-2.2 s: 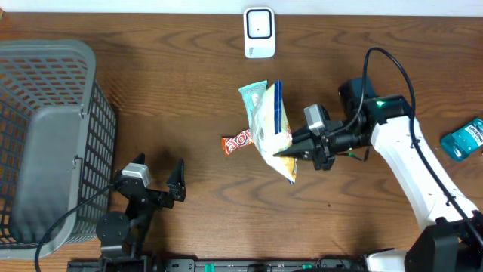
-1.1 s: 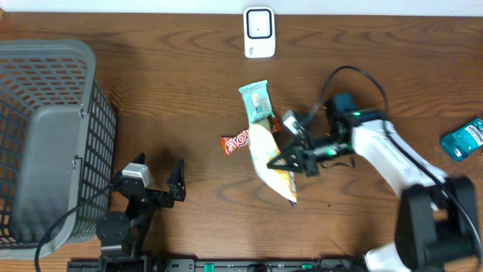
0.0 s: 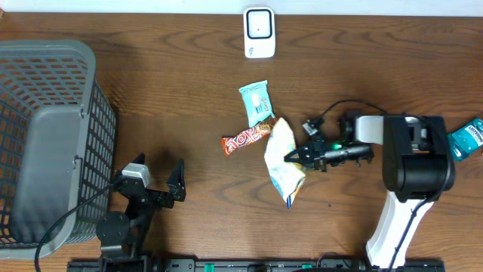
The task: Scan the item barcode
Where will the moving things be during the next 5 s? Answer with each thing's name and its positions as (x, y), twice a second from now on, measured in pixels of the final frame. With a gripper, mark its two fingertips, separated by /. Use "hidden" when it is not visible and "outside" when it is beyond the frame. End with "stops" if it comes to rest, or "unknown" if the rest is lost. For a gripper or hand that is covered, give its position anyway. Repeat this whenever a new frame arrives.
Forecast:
white and yellow snack bag: (284, 162) (297, 160) (299, 164) (302, 139) (293, 89) (302, 42) (288, 37) (292, 44) (356, 71) (434, 104) (449, 110)
robot's right gripper: (286, 160)/(286, 160) (305, 160)/(305, 160) (305, 167)/(305, 167) (312, 136)/(312, 136) (301, 87)/(301, 87) (302, 35)/(302, 35) (278, 34)/(278, 34) (286, 34)/(286, 34) (363, 39)/(363, 39) (447, 92)/(452, 94) (435, 54)/(473, 73)

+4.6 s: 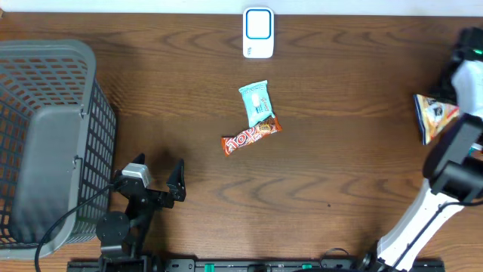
light teal wipes packet: (257, 103) (257, 103) (257, 103) (257, 103) (272, 110) (299, 100) (304, 100) (311, 107) (300, 89) (298, 92) (292, 93)
robot's right gripper: (455, 98)/(472, 103) (414, 32)/(451, 48) (255, 75)/(282, 74) (254, 101)/(266, 101) (282, 110)/(282, 110) (305, 100)/(305, 100) (304, 99)/(304, 99) (310, 104)/(310, 104) (300, 98)/(300, 98) (298, 83)/(298, 83) (313, 90)/(313, 90)

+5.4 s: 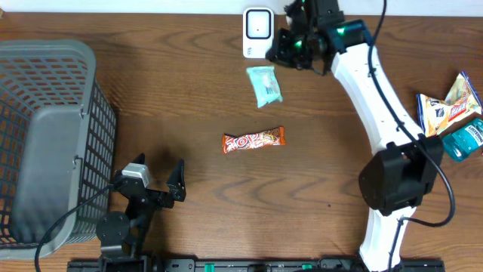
light teal wipes packet: (264, 85) (263, 85) (263, 85) (268, 85) (273, 85) (276, 79) (277, 49) (274, 24) (266, 27) (288, 41) (375, 84)
robot's right gripper: (267, 53)/(267, 53) (260, 64)/(279, 63) (248, 87)/(265, 78) (266, 88)/(269, 87) (265, 85)/(266, 85) (276, 87)/(276, 87) (290, 56)/(291, 56) (283, 31)/(284, 31) (270, 36)/(270, 36) (284, 61)/(284, 61) (378, 86)/(378, 86)

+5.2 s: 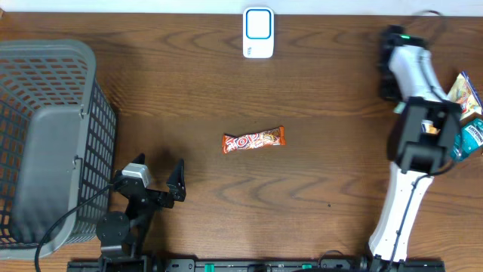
white and yellow snack bag: (449, 110) hidden hidden (468, 131) stops
light teal wipes packet: (404, 98) (424, 101) (419, 91) stops
red candy bar: (254, 140) (254, 140) (254, 140) (254, 140) (254, 140) (254, 140) hidden (249, 128) (225, 122) (224, 124) (261, 156)
teal mouthwash bottle: (465, 139) hidden hidden (475, 155) stops
robot's right gripper: (413, 101)/(413, 101) (438, 90)/(474, 109) (387, 54)/(429, 71) (245, 126)/(279, 120) (213, 145)/(244, 135) (221, 144)/(248, 138) (238, 143)/(238, 143) (239, 137)/(239, 137) (219, 119)/(219, 119) (218, 117)/(218, 117) (254, 158)/(254, 158)

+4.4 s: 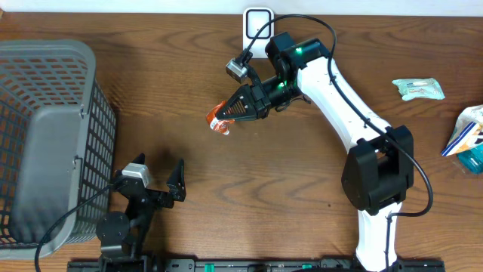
red candy bar: (219, 119) (257, 153) (282, 169) (298, 167) (296, 156) (296, 156) (297, 157) (270, 157) (235, 143) (226, 140) (224, 142)
robot's right gripper: (218, 117)/(218, 117) (248, 155)/(248, 155) (269, 174)/(269, 174) (279, 175)/(283, 174) (253, 117)/(273, 110) (288, 148)/(306, 142) (287, 155)/(300, 150) (269, 157)/(269, 157) (229, 141)/(229, 141) (215, 143)/(215, 143) (219, 142)/(219, 142)

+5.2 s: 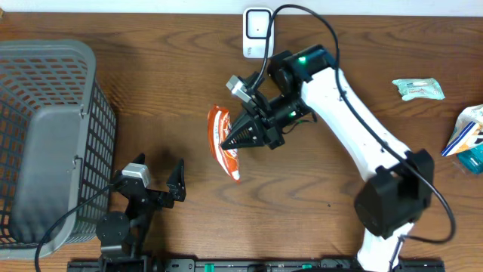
red candy bar: (223, 143) (263, 110) (262, 71) (299, 70) (339, 73) (382, 90) (431, 128) stops
robot's right gripper: (223, 147)/(223, 147) (257, 109)/(257, 109) (264, 63)/(264, 63) (265, 40)/(265, 40) (291, 62)/(291, 62) (407, 94)/(409, 94) (427, 91)/(466, 111) (469, 72)/outside outside outside (422, 125)/(481, 128)

